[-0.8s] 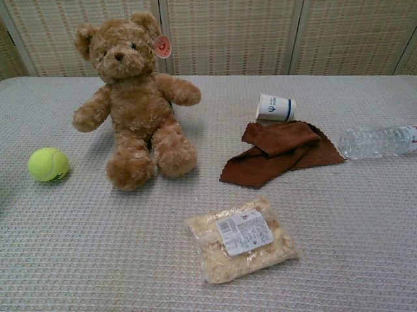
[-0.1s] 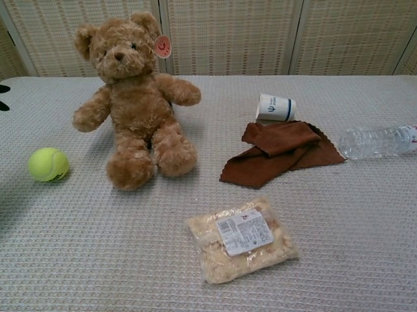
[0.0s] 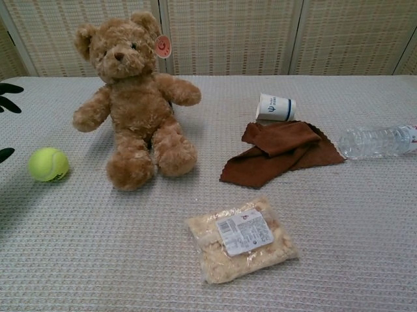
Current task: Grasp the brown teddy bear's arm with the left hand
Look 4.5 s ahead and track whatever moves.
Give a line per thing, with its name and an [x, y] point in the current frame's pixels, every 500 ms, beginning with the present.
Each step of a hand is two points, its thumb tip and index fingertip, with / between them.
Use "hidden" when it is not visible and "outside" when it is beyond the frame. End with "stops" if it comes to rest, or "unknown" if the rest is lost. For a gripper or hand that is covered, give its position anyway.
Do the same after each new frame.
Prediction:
brown teddy bear: [136, 103] [136, 103] [136, 103] [136, 103] [137, 103] [139, 102] [140, 102] [136, 104] [142, 102] [146, 102]
left robot hand: [14, 150]/[23, 89] [40, 144]/[44, 102] [65, 139]/[66, 109] [82, 134]/[83, 107] [89, 128]/[88, 105] [87, 120]/[84, 101] [87, 119]/[84, 101] [90, 130]/[85, 113] [91, 123]/[87, 105] [93, 117]/[91, 100]

